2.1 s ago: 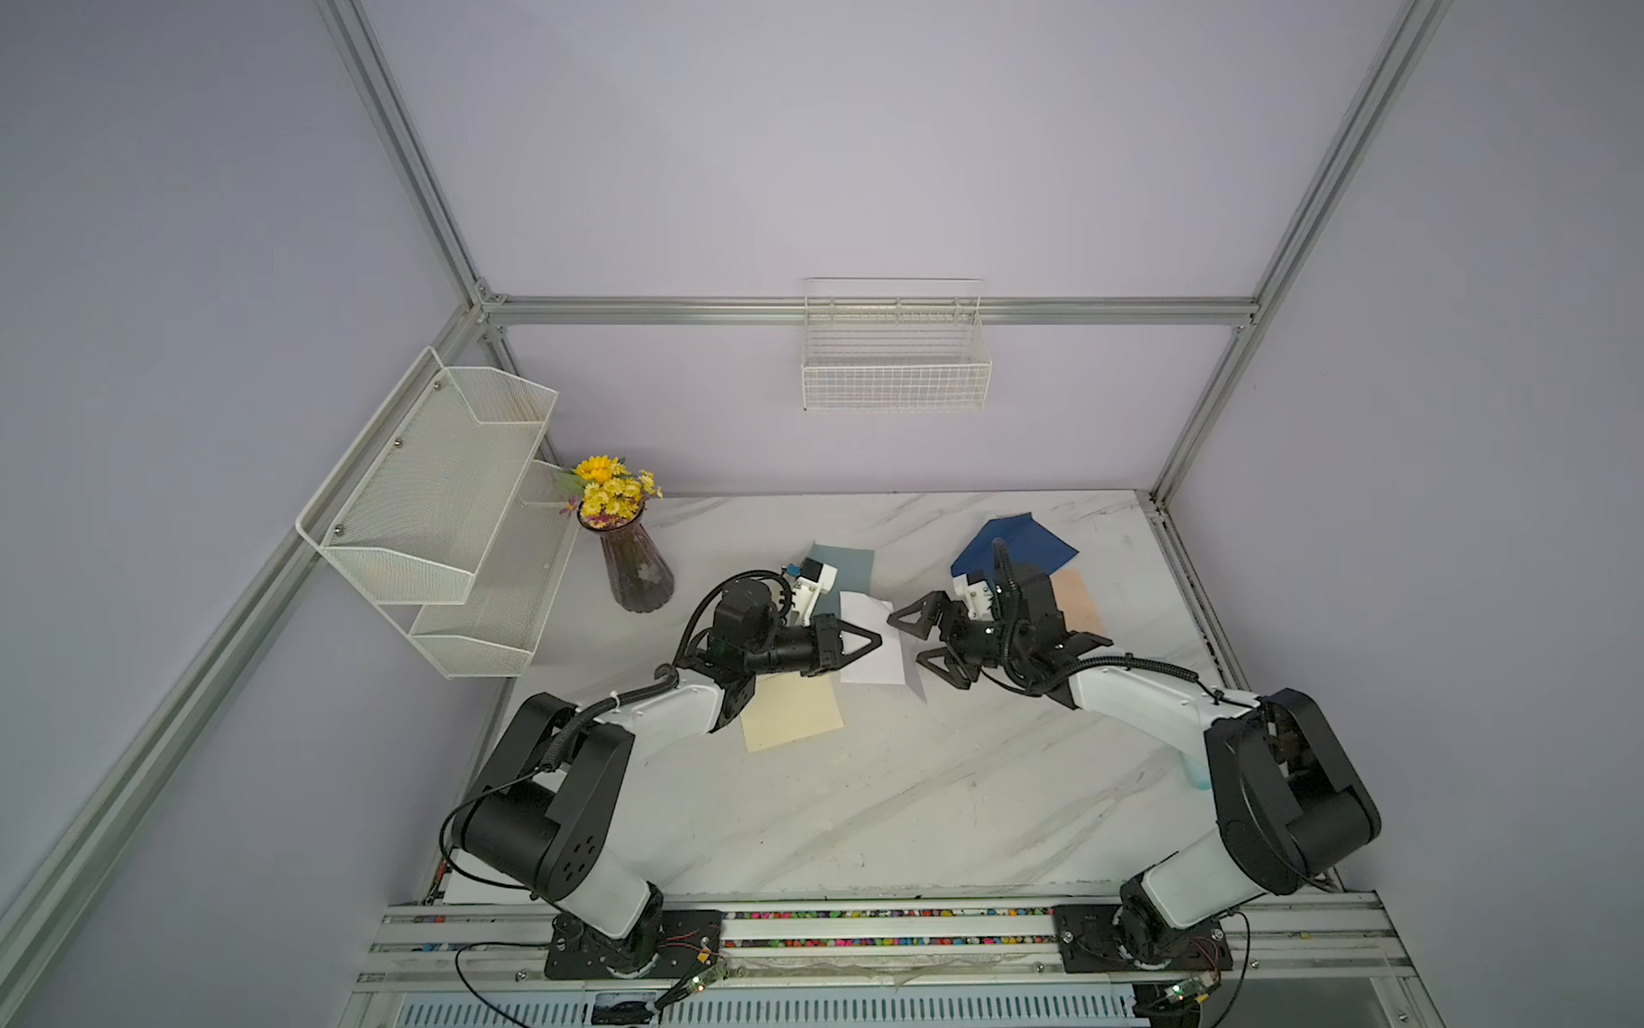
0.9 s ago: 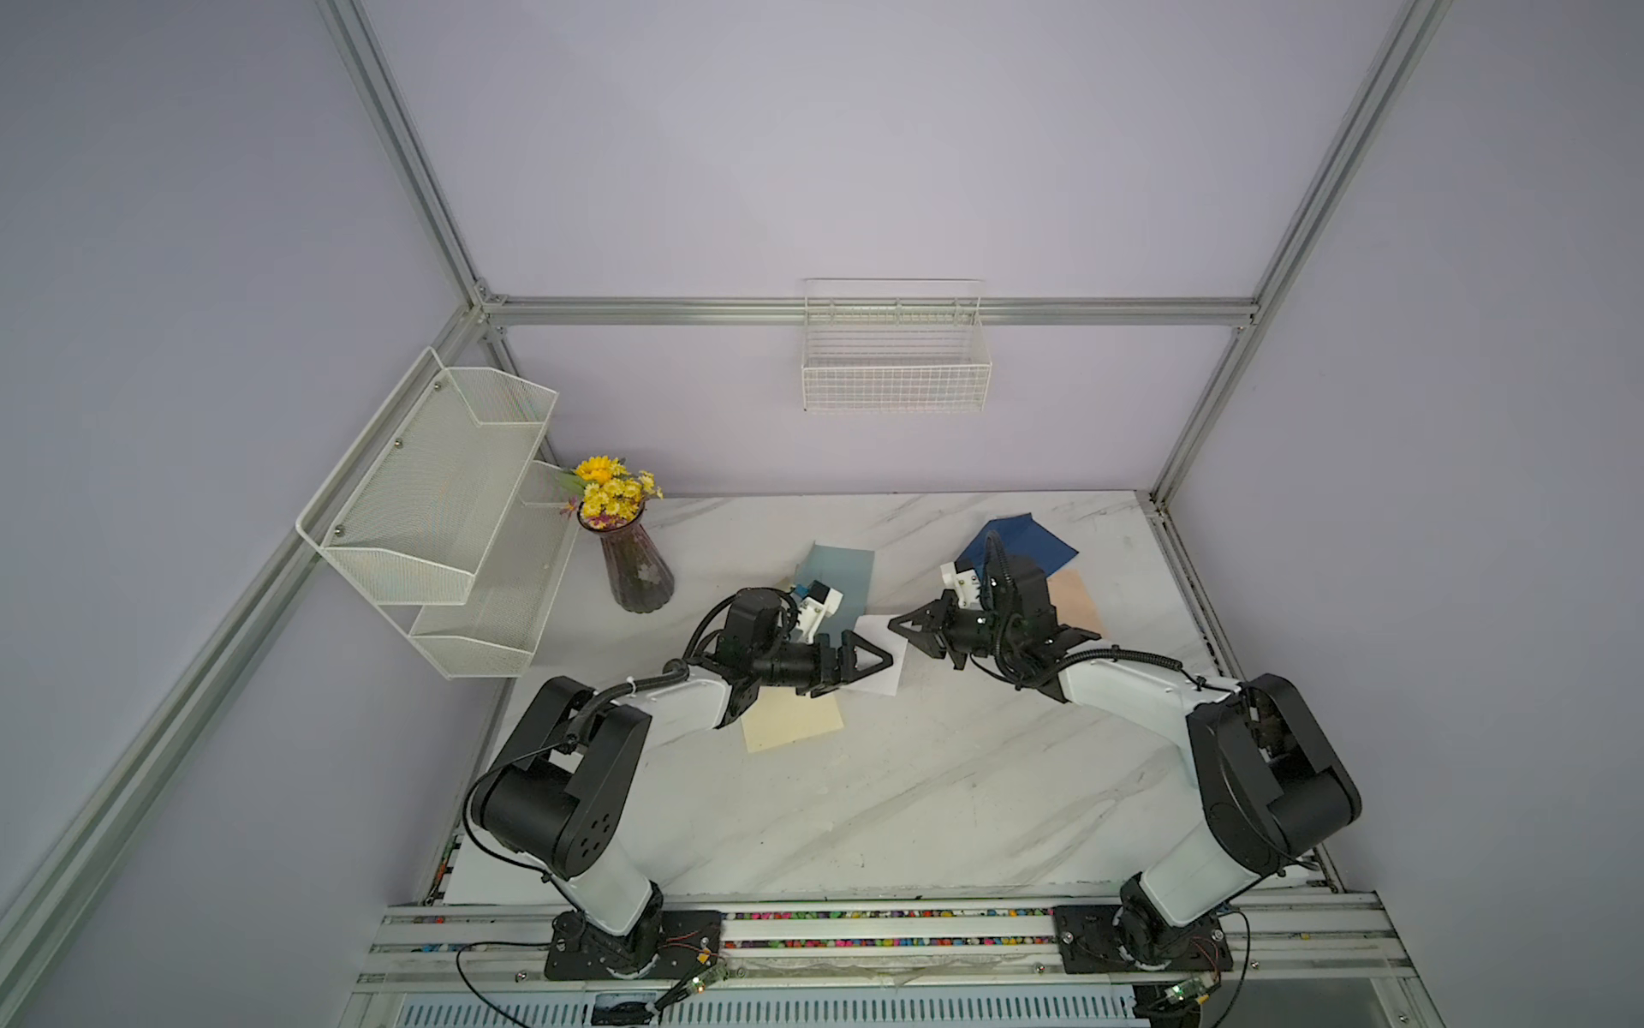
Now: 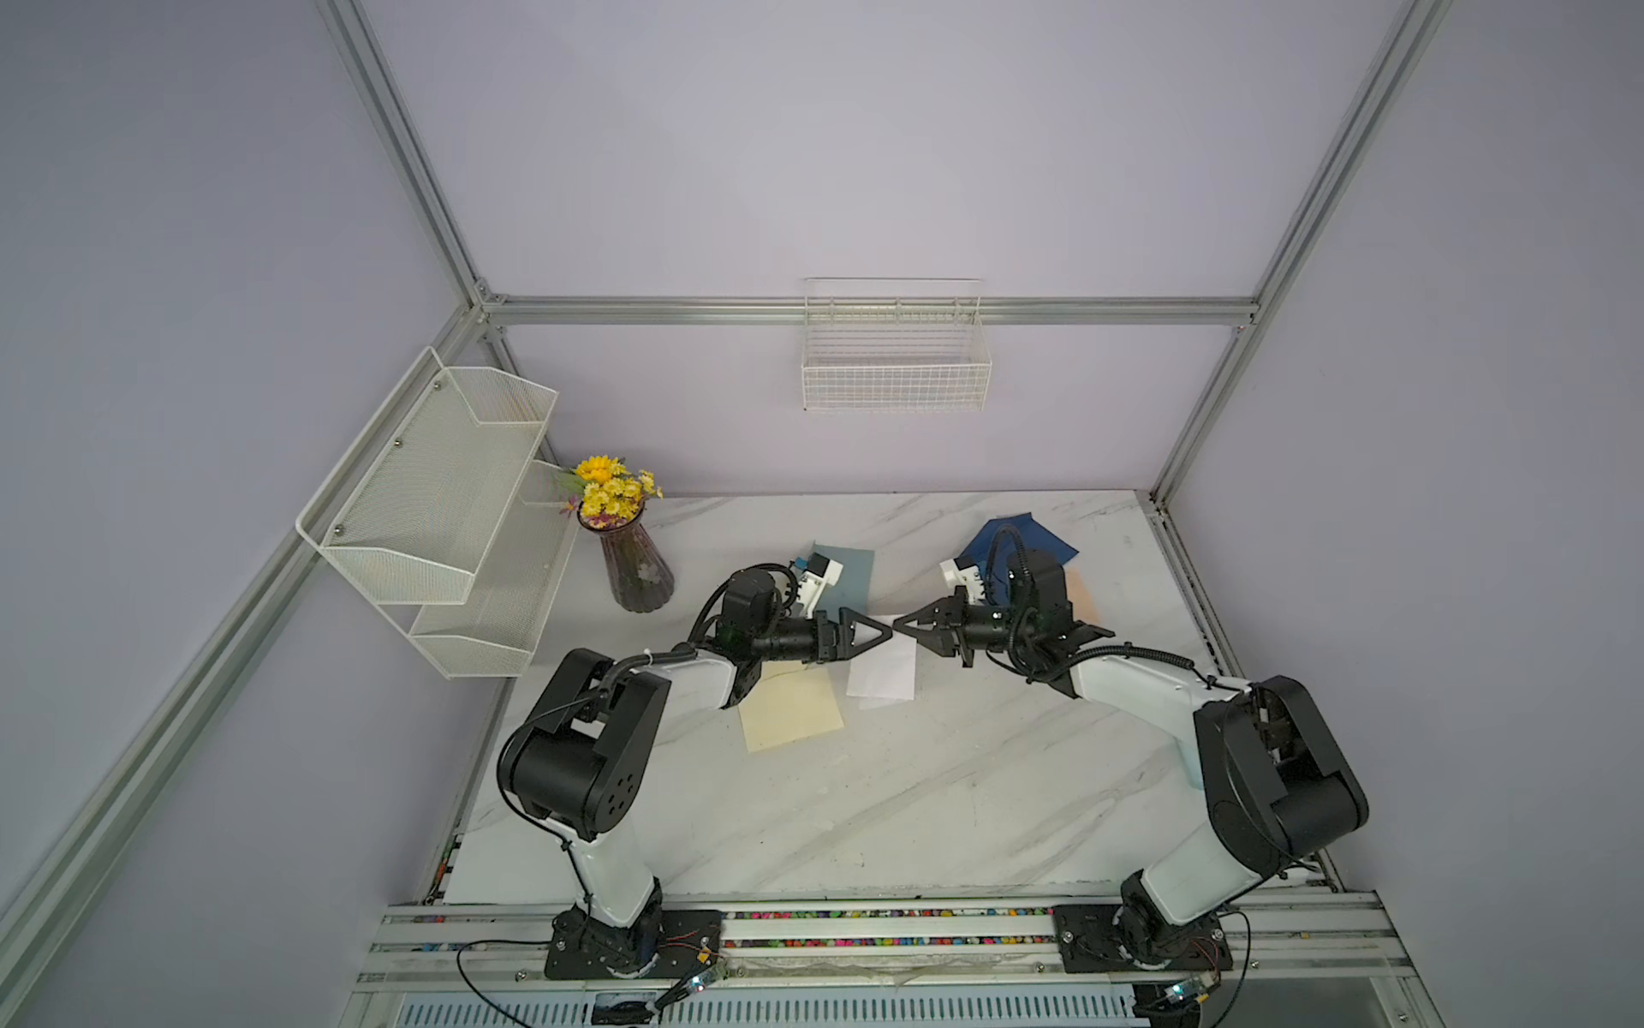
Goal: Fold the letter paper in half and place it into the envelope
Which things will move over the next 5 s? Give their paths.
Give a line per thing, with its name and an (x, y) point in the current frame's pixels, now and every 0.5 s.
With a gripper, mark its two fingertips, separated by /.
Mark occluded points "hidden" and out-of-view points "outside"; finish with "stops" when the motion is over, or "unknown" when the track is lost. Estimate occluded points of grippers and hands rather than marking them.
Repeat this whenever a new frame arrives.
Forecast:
white letter paper: (881, 658) (877, 658) (872, 619) (854, 595) (855, 605) (857, 621) (853, 634) (852, 632) (859, 613) (862, 595) (879, 599)
robot's left gripper: (868, 639)/(890, 633) (881, 641)/(883, 639) (875, 605)/(876, 605) (836, 567)/(837, 566) (837, 591)/(849, 572) (836, 606)/(850, 588) (840, 609)/(841, 609) (835, 597)/(835, 596) (826, 566)/(827, 565) (817, 556)/(818, 556) (843, 570)/(844, 569)
robot's right gripper: (895, 626)/(896, 627) (890, 631)/(891, 633) (895, 605)/(909, 648) (873, 585)/(879, 630) (861, 602)/(861, 605) (852, 621)/(853, 623) (845, 624)/(849, 631) (854, 611)/(874, 648) (859, 578)/(867, 628) (870, 565)/(871, 615) (883, 577)/(883, 595)

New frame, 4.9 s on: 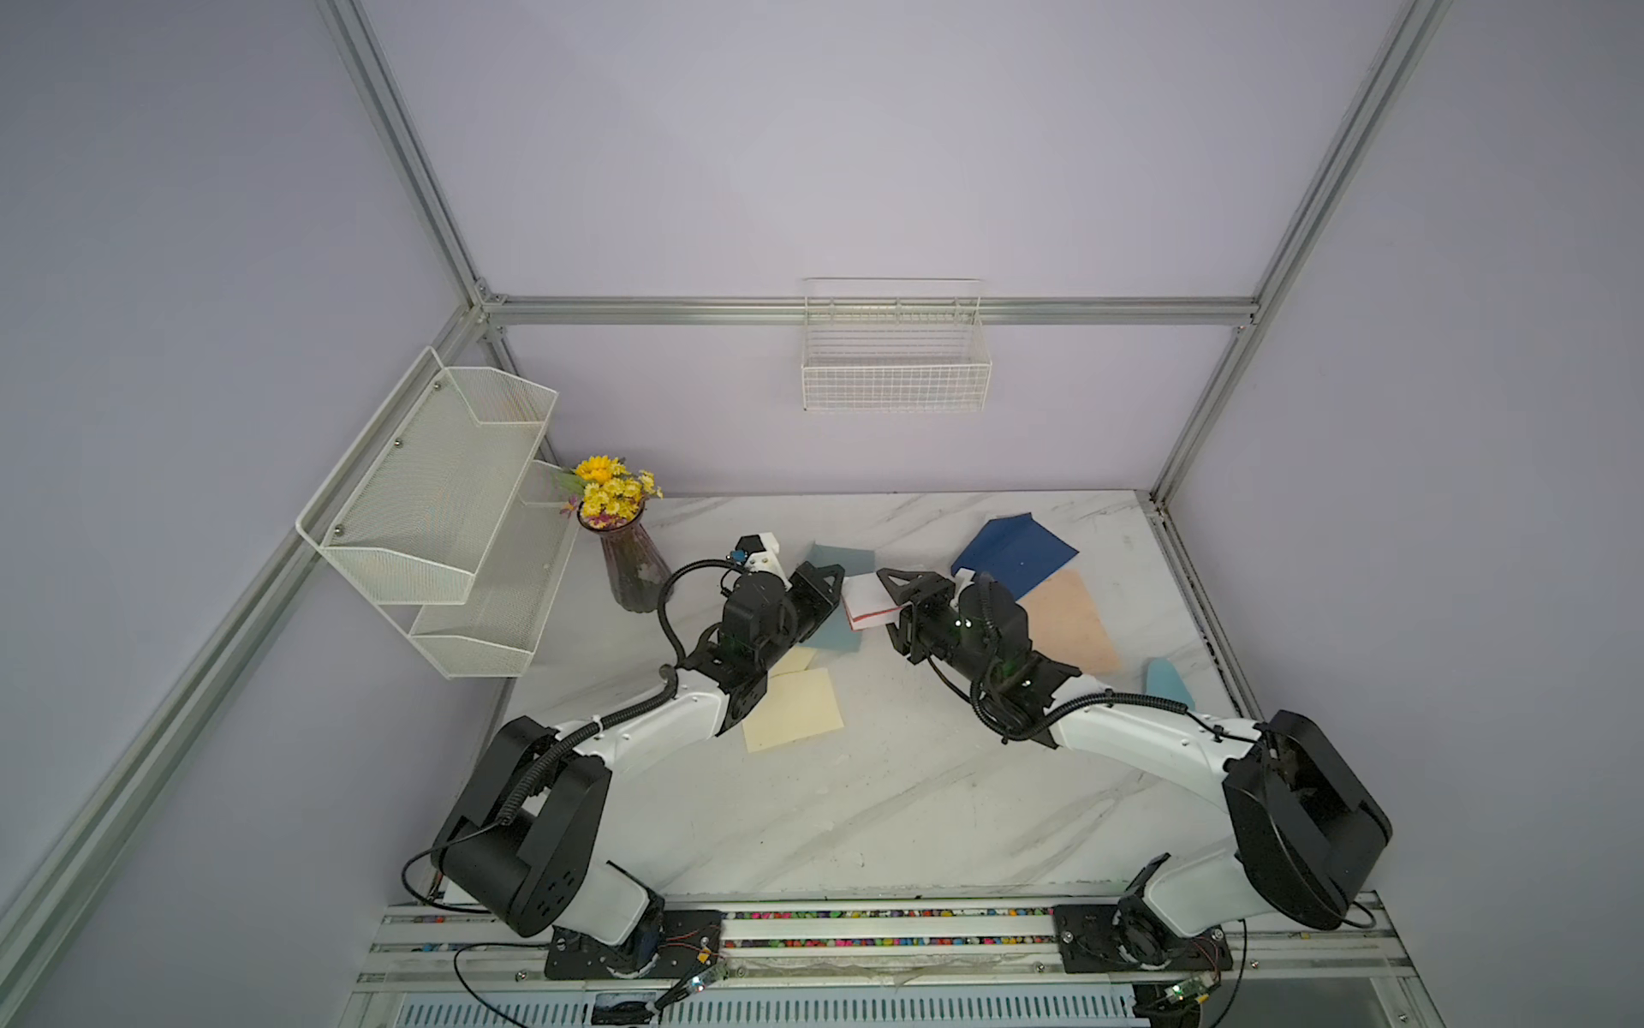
white letter paper: (873, 599) (915, 604) (916, 608) (929, 601) (937, 592) (942, 596) (923, 632) (912, 645) (903, 651) stops
gray-blue envelope: (832, 596) (832, 596) (832, 596) (832, 596) (837, 594) (837, 591) (868, 629) (890, 655) stops
robot's left gripper: (840, 569)/(841, 569) (804, 578)/(851, 555) (780, 573)/(838, 563) (773, 584)/(823, 579) (806, 580)/(807, 580) (814, 569)/(815, 569) (852, 597)/(853, 597) (880, 625)/(882, 625) (894, 637)/(895, 637) (908, 633)/(909, 633) (906, 623)/(907, 623)
robot's right gripper: (880, 572)/(880, 601) (913, 601)/(913, 603) (916, 609)/(916, 611) (925, 600)/(926, 601) (931, 589)/(932, 591) (938, 593)/(939, 595) (914, 631)/(916, 633) (911, 650)/(913, 651) (895, 645)/(896, 646) (883, 649)/(885, 651) (886, 643)/(902, 660)

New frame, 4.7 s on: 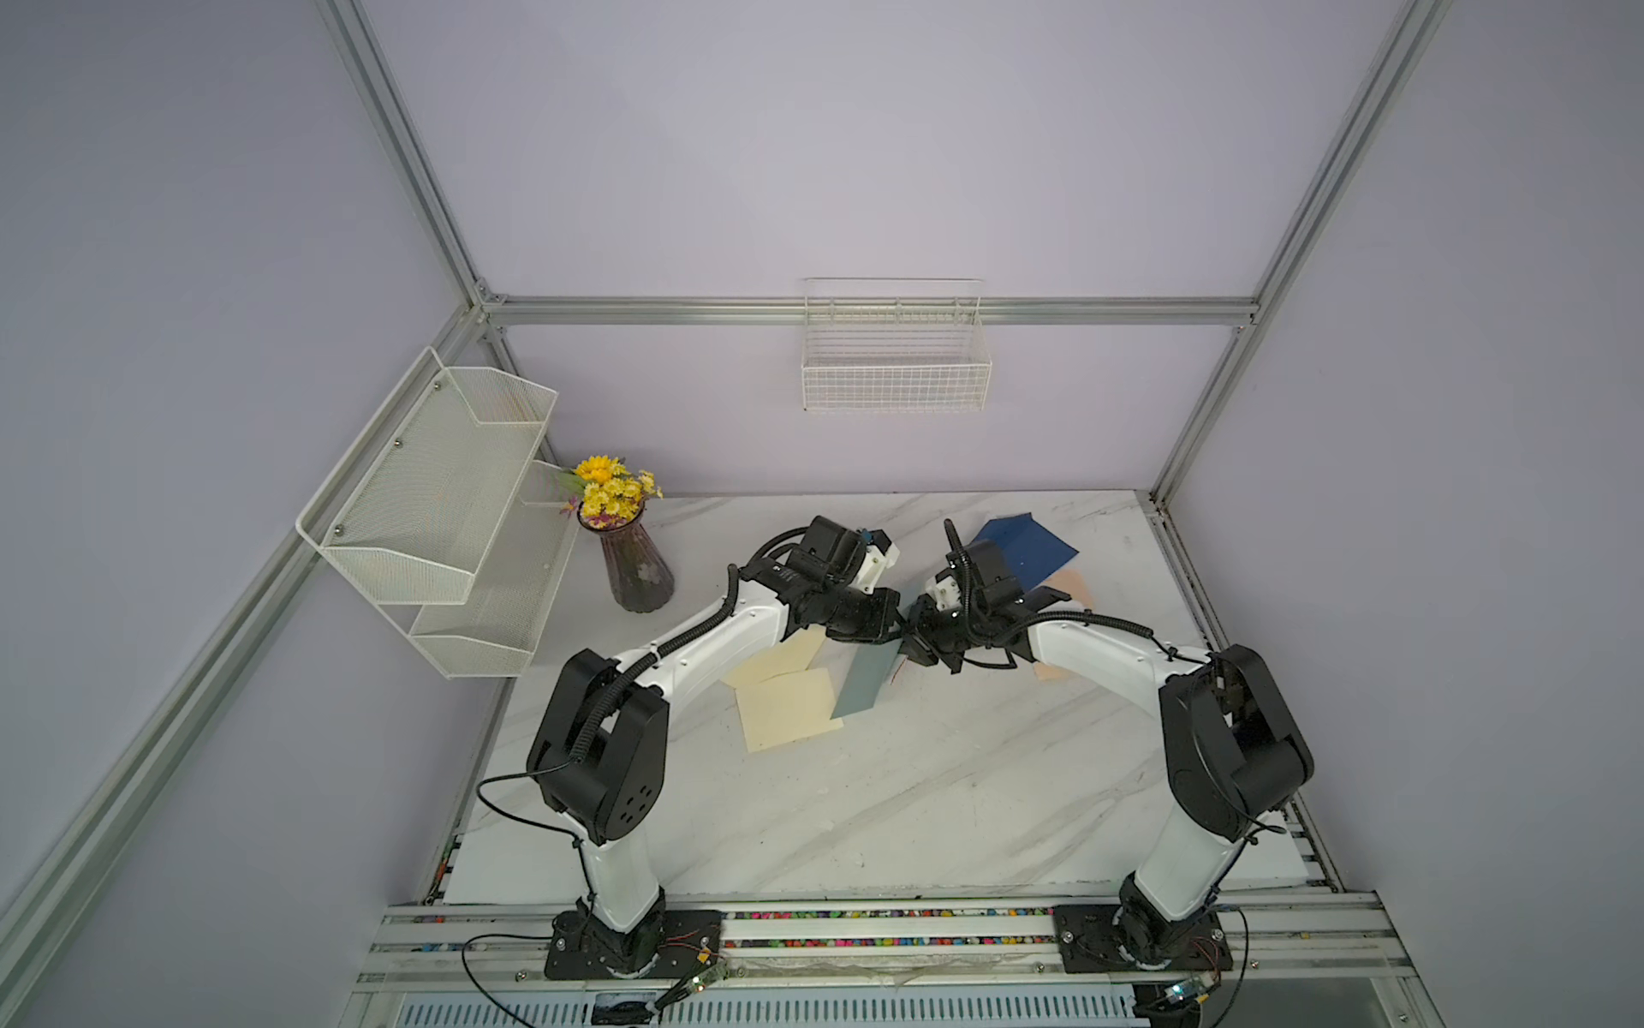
gray-blue envelope: (873, 658) (882, 663) (891, 668) (899, 673) (901, 670) (900, 670) (895, 667) (889, 660) (891, 649) (893, 637) (910, 658)
robot's right gripper: (884, 647)/(885, 648) (885, 636)/(911, 664) (877, 630)/(914, 664) (877, 629)/(915, 662) (877, 625)/(908, 660) (891, 605)/(916, 642) (897, 612)/(930, 647) (904, 628)/(943, 660) (887, 640)/(928, 671) (876, 658)/(921, 688) (901, 629)/(946, 662)

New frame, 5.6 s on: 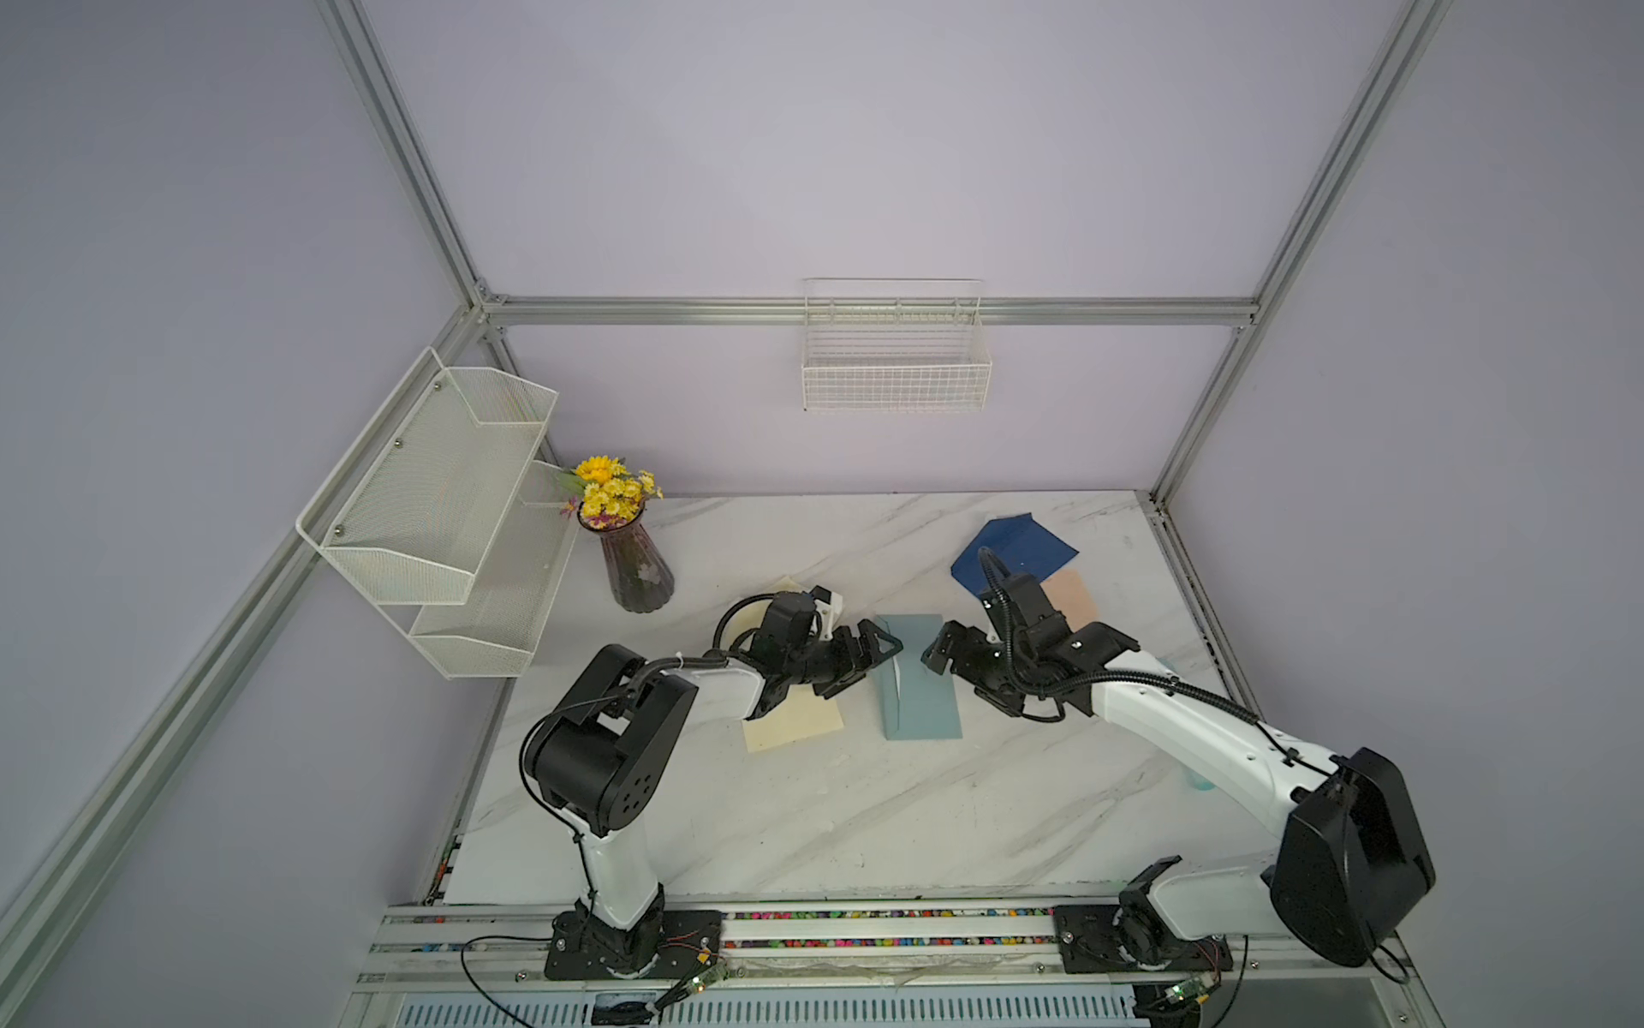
robot's left gripper: (865, 671)/(900, 645) (840, 646)/(885, 632) (848, 655)/(849, 655) (875, 648)/(875, 648) (896, 671)/(897, 671) (896, 681)/(897, 681) stops
robot's right gripper: (926, 655)/(977, 687) (936, 655)/(938, 656) (931, 673)/(932, 674) (921, 671)/(923, 672) (916, 676)/(918, 677) (915, 659)/(917, 660) (905, 676)/(906, 677) (909, 670)/(910, 671) (901, 664)/(903, 665) (905, 680)/(907, 681) (937, 702)/(939, 703)

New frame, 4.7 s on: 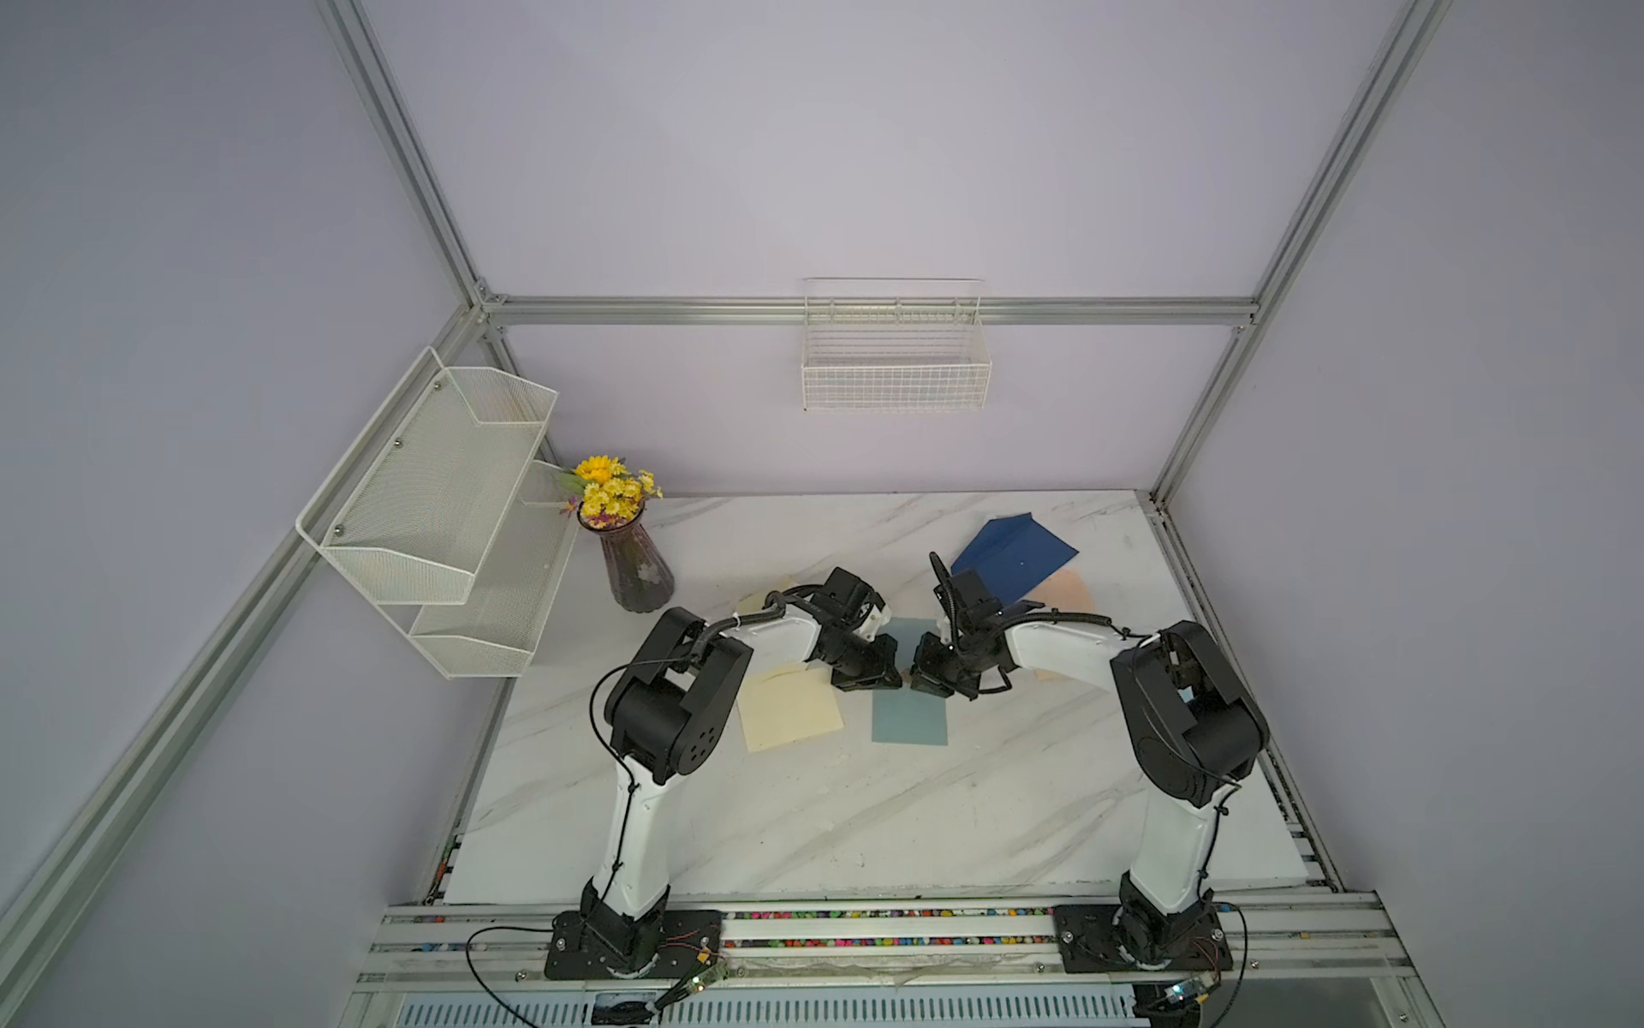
robot's left gripper: (899, 685)/(900, 685) (901, 683)/(902, 683) (920, 673)/(921, 672) (920, 670)/(921, 670) (891, 667)/(891, 667) (920, 683)/(921, 683) (894, 677)/(895, 677) (876, 674)/(877, 674) (831, 638)/(872, 639) (777, 663)/(837, 664) (773, 666)/(832, 666)
robot's right gripper: (914, 686)/(916, 686) (937, 703)/(939, 704) (937, 703)/(938, 704) (940, 701)/(941, 702) (938, 700)/(940, 701) (938, 700)/(940, 701) (935, 694)/(936, 695) (940, 692)/(941, 693) (898, 691)/(932, 697) (899, 710)/(948, 711) (873, 677)/(924, 678)

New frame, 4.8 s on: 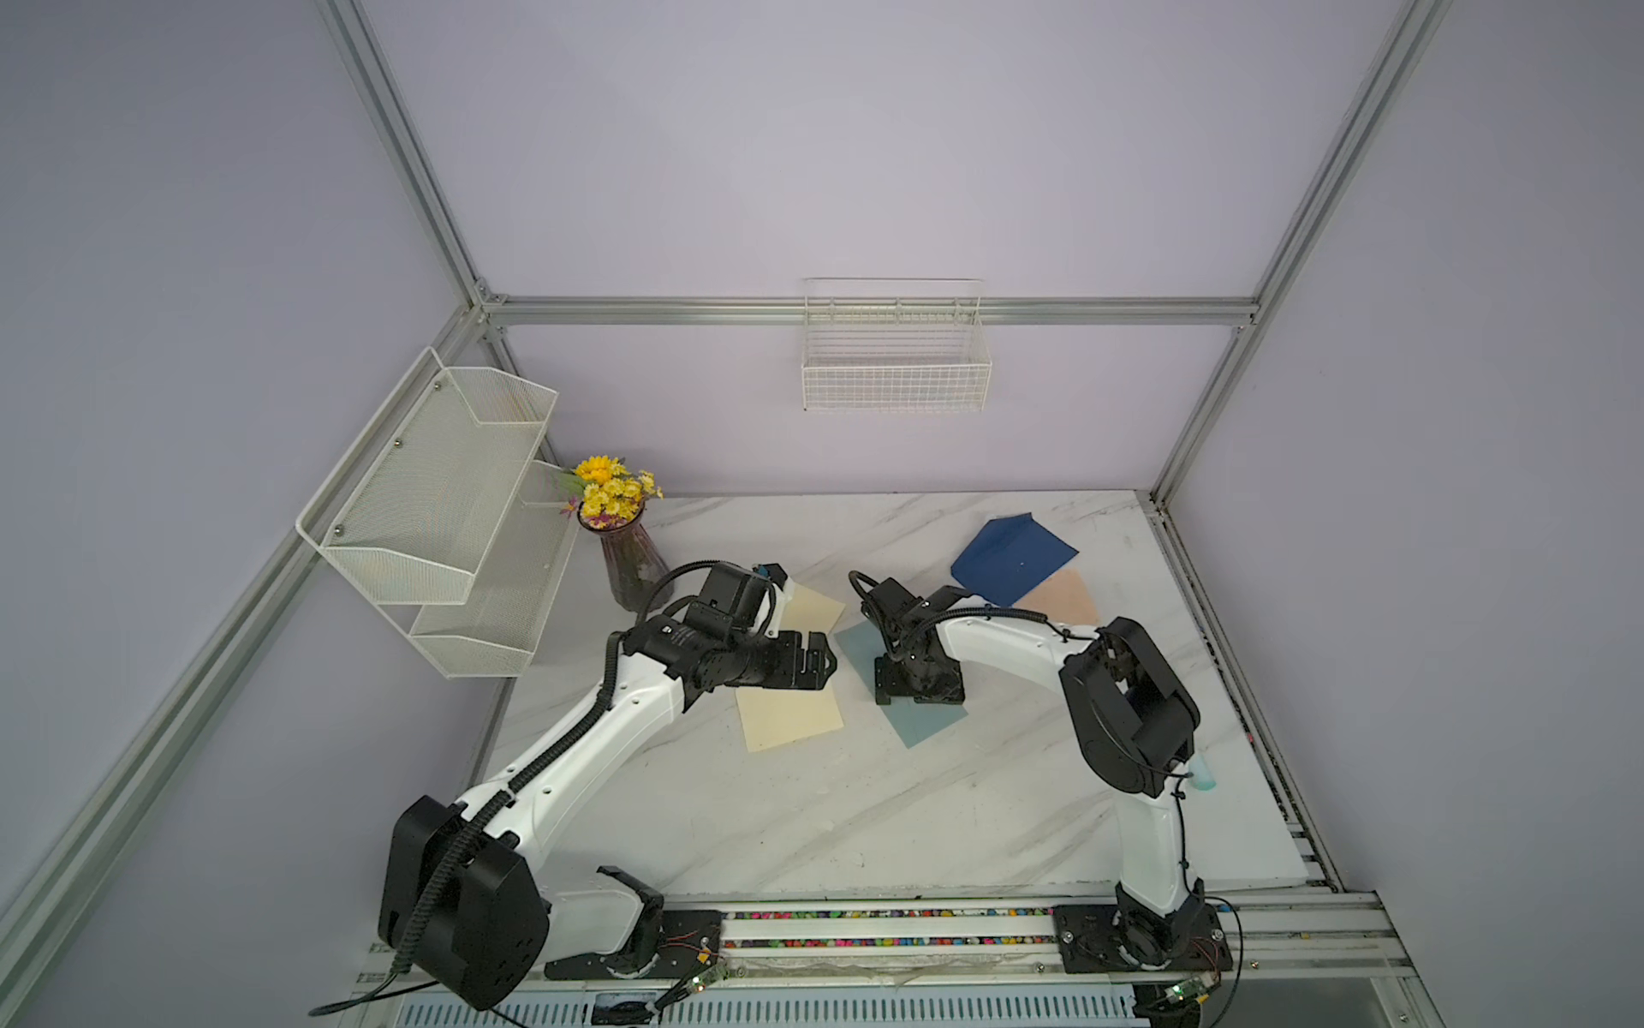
gray-blue envelope: (899, 681) (894, 630) (896, 589) stops
robot's left gripper: (774, 664)/(834, 665) (770, 666)/(829, 663) (769, 669)/(829, 666) (769, 676)/(827, 668) (756, 683)/(814, 669) (776, 634)/(823, 622) (806, 644)/(808, 644) (803, 661)/(804, 661) (801, 666)/(802, 666) stops
robot's right gripper: (888, 699)/(940, 699) (877, 645)/(929, 653) (883, 591)/(933, 607) (878, 589)/(928, 606) (893, 612)/(947, 633) (889, 640)/(942, 660) (873, 676)/(902, 688) (855, 722)/(857, 723) (834, 739)/(836, 740) (814, 720)/(816, 720) (817, 702)/(819, 702)

